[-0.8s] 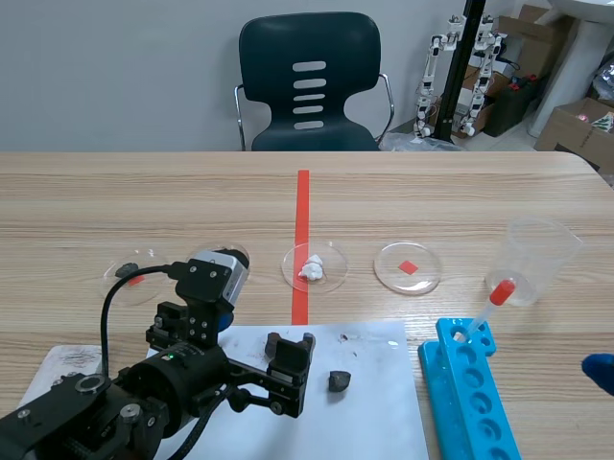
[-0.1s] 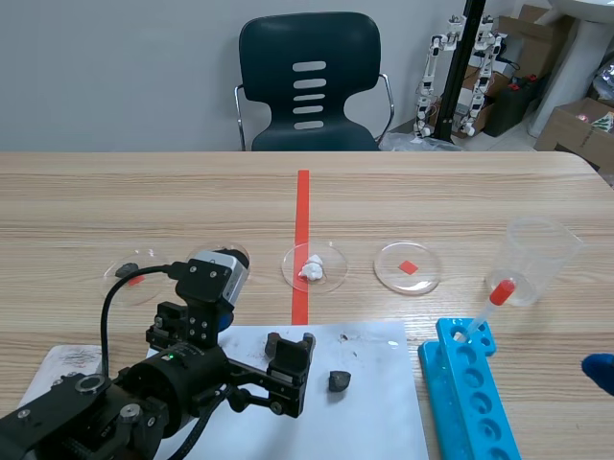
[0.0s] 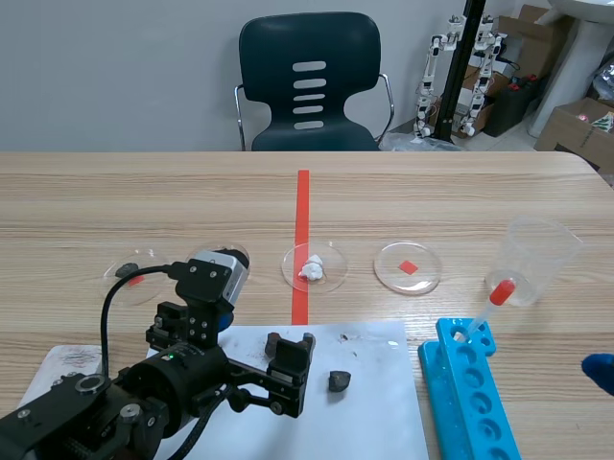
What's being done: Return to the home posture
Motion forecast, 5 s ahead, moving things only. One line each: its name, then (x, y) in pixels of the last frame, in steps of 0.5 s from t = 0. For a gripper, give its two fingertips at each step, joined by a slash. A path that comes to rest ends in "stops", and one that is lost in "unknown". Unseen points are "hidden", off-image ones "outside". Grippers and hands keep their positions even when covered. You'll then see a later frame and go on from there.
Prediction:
robot's left gripper: (235, 319)/(304, 342) (236, 312)/(305, 336) (205, 344)/(275, 381) (71, 330)/(162, 375) outside/(33, 344) outside/(4, 384) outside/(50, 405) stops

